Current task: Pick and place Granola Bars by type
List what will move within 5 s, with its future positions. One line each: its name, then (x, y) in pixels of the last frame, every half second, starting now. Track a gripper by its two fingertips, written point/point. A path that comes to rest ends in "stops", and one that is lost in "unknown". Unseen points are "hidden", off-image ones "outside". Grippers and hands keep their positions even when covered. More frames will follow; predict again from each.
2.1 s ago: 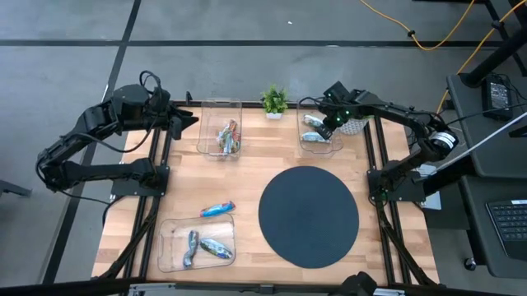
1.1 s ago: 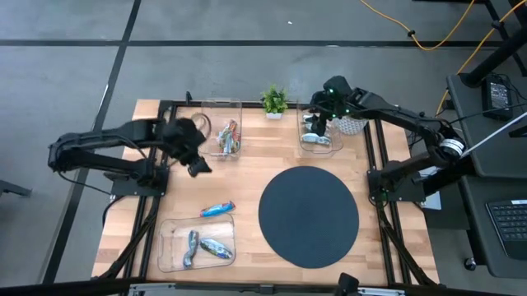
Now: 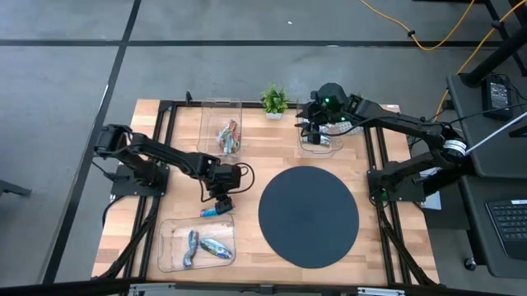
blue granola bar: (217, 210) (218, 210) (220, 205) (223, 150) (221, 136) (222, 145) stops
robot's left gripper: (227, 201)/(229, 209) (229, 203)/(231, 209) (233, 200)/(233, 201) (235, 141)/(235, 141) (222, 117)/(224, 120) (213, 122)/(216, 127) (206, 131)/(200, 140) (194, 145)/(189, 155) (212, 156)/(210, 165) (211, 161)/(209, 171) (210, 157)/(209, 166)
robot's right gripper: (295, 125)/(296, 117) (295, 125)/(296, 117) (295, 125)/(296, 117) (287, 132)/(287, 123) (299, 138)/(299, 127) (333, 154)/(332, 143) (342, 160)/(342, 150) (343, 157)/(342, 146) (343, 145)/(345, 133) stops

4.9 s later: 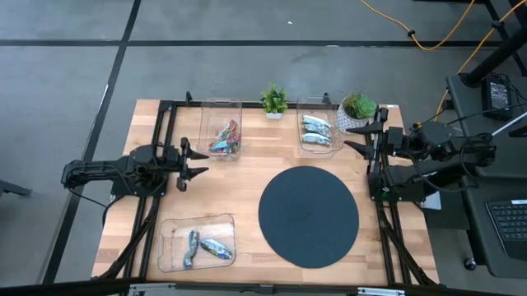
robot's right gripper: (343, 142)/(345, 131) (346, 154)/(346, 149) (352, 172)/(352, 172) (344, 191)/(344, 191) (333, 186)/(333, 185) (331, 177)/(331, 177) stops

